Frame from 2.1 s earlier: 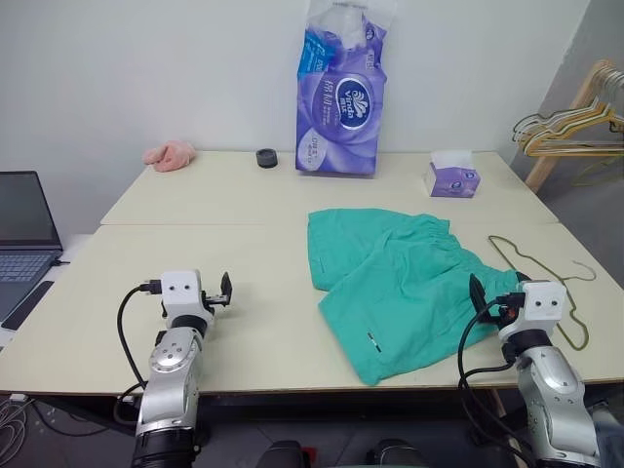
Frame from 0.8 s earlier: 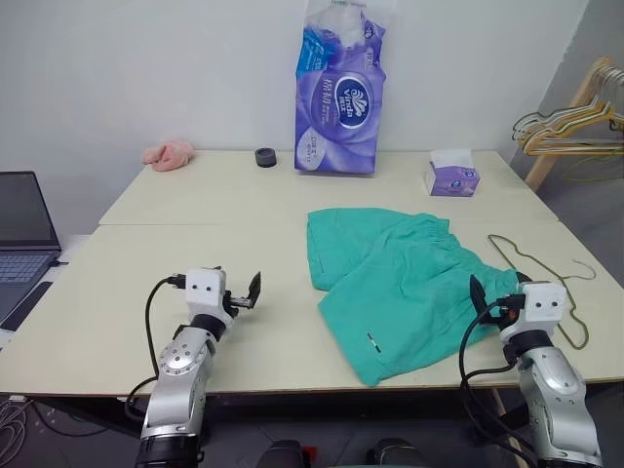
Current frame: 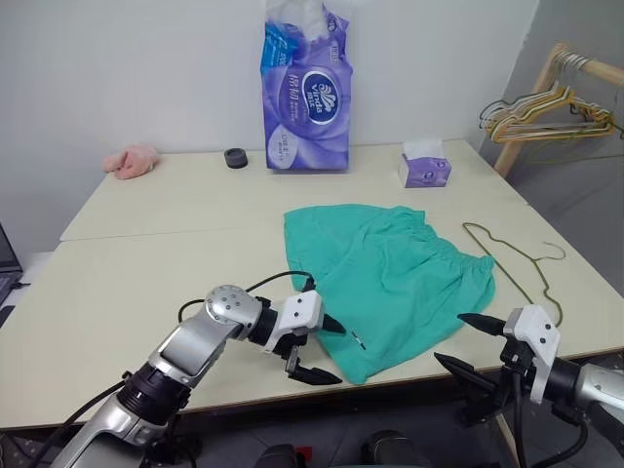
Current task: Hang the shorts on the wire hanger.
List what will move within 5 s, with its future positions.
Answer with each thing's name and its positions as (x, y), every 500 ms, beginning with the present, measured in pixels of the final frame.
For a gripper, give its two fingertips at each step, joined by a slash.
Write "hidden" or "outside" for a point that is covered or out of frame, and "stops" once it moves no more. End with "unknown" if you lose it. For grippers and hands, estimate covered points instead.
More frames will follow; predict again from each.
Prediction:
green shorts: (380, 282) (377, 279) (373, 275) (369, 271) (357, 266) (341, 268) (324, 299) (328, 324) (330, 334) stops
olive green wire hanger: (522, 267) (520, 266) (518, 265) (517, 263) (513, 262) (512, 261) (519, 263) (520, 264) (528, 266) (534, 268) (528, 264)
left gripper: (346, 332)/(343, 381) (345, 336)/(342, 373) (335, 334)/(334, 356) (325, 331)/(326, 338) (306, 325)/(307, 331) (278, 330)/(279, 336) (240, 382)/(239, 390) (239, 410)/(237, 421) (250, 416)/(246, 444) (278, 331)/(284, 370) (320, 270)/(333, 310)
right gripper: (434, 353)/(457, 316) (443, 343)/(459, 305) (455, 328)/(462, 287) (466, 312)/(465, 269) (447, 290)/(445, 267) (427, 283)/(427, 278) (421, 323)/(421, 320) (434, 369)/(433, 363) (435, 389)/(428, 369) (443, 325)/(456, 290) (483, 275)/(509, 253)

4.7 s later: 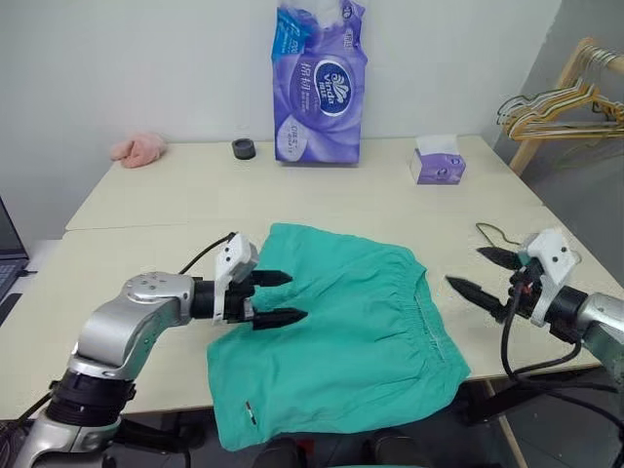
green shorts: (335, 334) (327, 336) (321, 336) stops
olive green wire hanger: (536, 268) (522, 261) (515, 258) (514, 257) (510, 259) (502, 247) (440, 228) (373, 224) (353, 226) (349, 229) (349, 239)
left gripper: (293, 279)/(308, 314) (338, 265)/(350, 307) (362, 261)/(372, 307) (366, 263)/(376, 310) (366, 260)/(378, 307) (348, 232)/(366, 269) (306, 210)/(323, 238) (293, 234)/(303, 263) (300, 258)/(306, 283) (304, 275)/(306, 286) (301, 284)/(301, 288)
right gripper: (446, 277)/(476, 250) (507, 273)/(530, 256) (530, 279)/(546, 272) (533, 293)/(541, 290) (544, 303)/(546, 300) (547, 294)/(549, 287) (500, 254)/(502, 248) (445, 225)/(447, 221) (427, 220)/(428, 216) (417, 225)/(421, 215) (424, 252)/(438, 219)

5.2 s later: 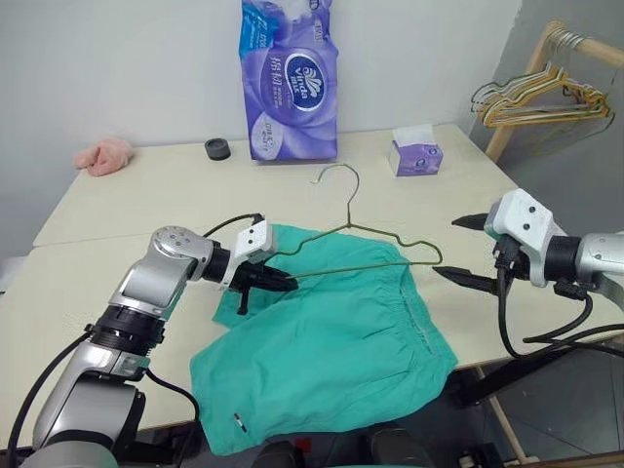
olive green wire hanger: (350, 245) (364, 256) (356, 268) (361, 273) (366, 271) (368, 271) (365, 274) (371, 258) (467, 292) (480, 311) (482, 302)
left gripper: (297, 284)/(298, 288) (305, 285)/(306, 290) (299, 292)/(299, 296) (303, 293)/(303, 298) (306, 292)/(306, 296) (308, 292)/(308, 296) (305, 291)/(305, 295) (310, 246)/(315, 274) (298, 251)/(305, 274) (303, 255)/(310, 279) (303, 261)/(310, 285)
right gripper: (432, 268)/(451, 223) (418, 294)/(430, 257) (415, 292)/(416, 284) (413, 298)/(415, 285) (420, 323)/(422, 292) (414, 310)/(417, 293) (412, 310)/(414, 305) (418, 305)/(420, 301) (487, 365)/(488, 361) (495, 393)/(497, 389) (501, 381)/(503, 377)

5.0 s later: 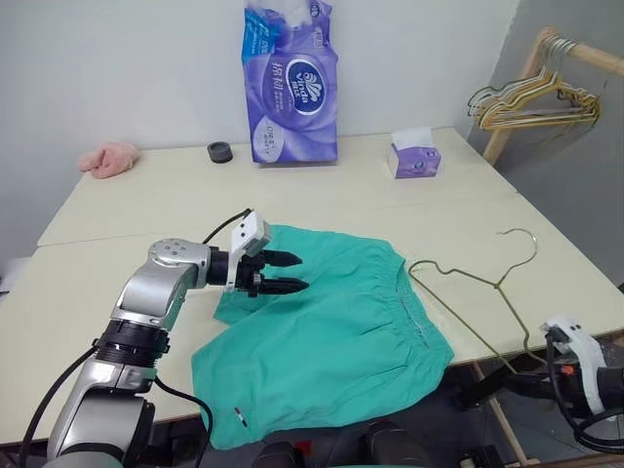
green shorts: (319, 331) (319, 331) (319, 331) (317, 330) (315, 331) (308, 330) (301, 330) (298, 333) stops
olive green wire hanger: (482, 302) (493, 301) (468, 309) (449, 294) (423, 276) (394, 270) (376, 263) (364, 281) (358, 287) (350, 291) (345, 291)
left gripper: (303, 261)/(310, 285) (301, 259)/(309, 283) (303, 260)/(310, 284) (301, 253)/(308, 276) (297, 244)/(306, 266) (287, 214)/(295, 249) (315, 234)/(305, 276) (292, 215)/(287, 256) (301, 240)/(292, 282) (310, 265)/(297, 310) (300, 297)/(299, 303)
right gripper: (501, 381)/(503, 377) (513, 383)/(515, 379) (491, 389)/(493, 385) (469, 368)/(471, 364) (439, 343)/(441, 339) (426, 333)/(428, 330) (410, 327)/(412, 323) (407, 339)/(409, 336) (406, 340)/(408, 336) (401, 337)/(403, 333) (400, 333)/(402, 330)

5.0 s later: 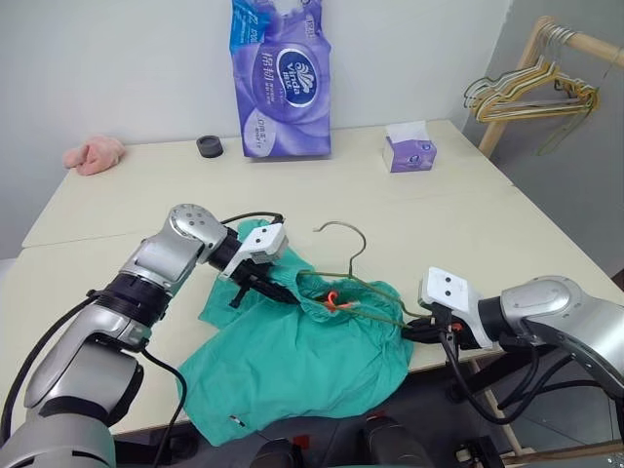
green shorts: (294, 333) (297, 332) (297, 332) (293, 332) (319, 331) (331, 329) (330, 331) (346, 323) (366, 317) (372, 317) (374, 319)
olive green wire hanger: (345, 291) (348, 286) (342, 263) (342, 254) (346, 244) (331, 268) (330, 276) (349, 269) (364, 271) (370, 273) (373, 274)
left gripper: (300, 297)/(299, 303) (303, 297)/(303, 302) (300, 282)/(300, 286) (303, 275)/(303, 279) (304, 273)/(303, 277) (290, 288)/(289, 292) (288, 287)/(287, 291) (302, 281)/(301, 285) (317, 284)/(317, 288) (323, 285)/(323, 289) (325, 286)/(325, 290)
right gripper: (400, 333)/(402, 330) (437, 334)/(437, 297) (397, 345)/(416, 316) (371, 344)/(393, 329) (422, 316)/(426, 313) (435, 309)/(438, 306) (433, 308)/(436, 305) (410, 289)/(413, 285) (406, 290)/(414, 275) (435, 303)/(446, 269) (430, 302)/(437, 280)

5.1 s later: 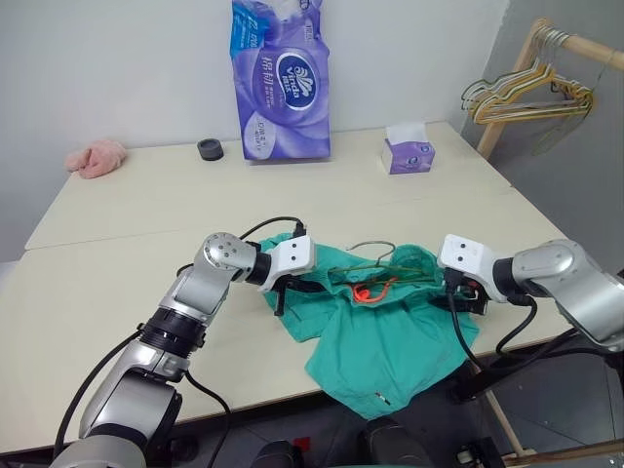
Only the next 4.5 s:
green shorts: (374, 320) (371, 320) (371, 317) (370, 314) (369, 313) (371, 316) (380, 307) (414, 289) (534, 254) (622, 251)
olive green wire hanger: (373, 274) (370, 272) (369, 266) (373, 262) (380, 260) (381, 265) (408, 250) (471, 228) (619, 205) hidden
left gripper: (326, 287)/(326, 291) (321, 283)/(321, 287) (305, 256)/(310, 276) (294, 240)/(301, 265) (293, 243)/(294, 248) (293, 253)/(295, 258) (292, 217)/(303, 240) (312, 191)/(328, 222) (418, 197)/(430, 237) (482, 188)/(492, 239)
right gripper: (427, 301)/(433, 283) (428, 291)/(430, 284) (428, 291)/(430, 287) (431, 293)/(433, 289) (437, 295)/(439, 292) (440, 300)/(442, 296) (448, 305)/(450, 301) (478, 304)/(480, 301) (563, 288)/(565, 285) outside

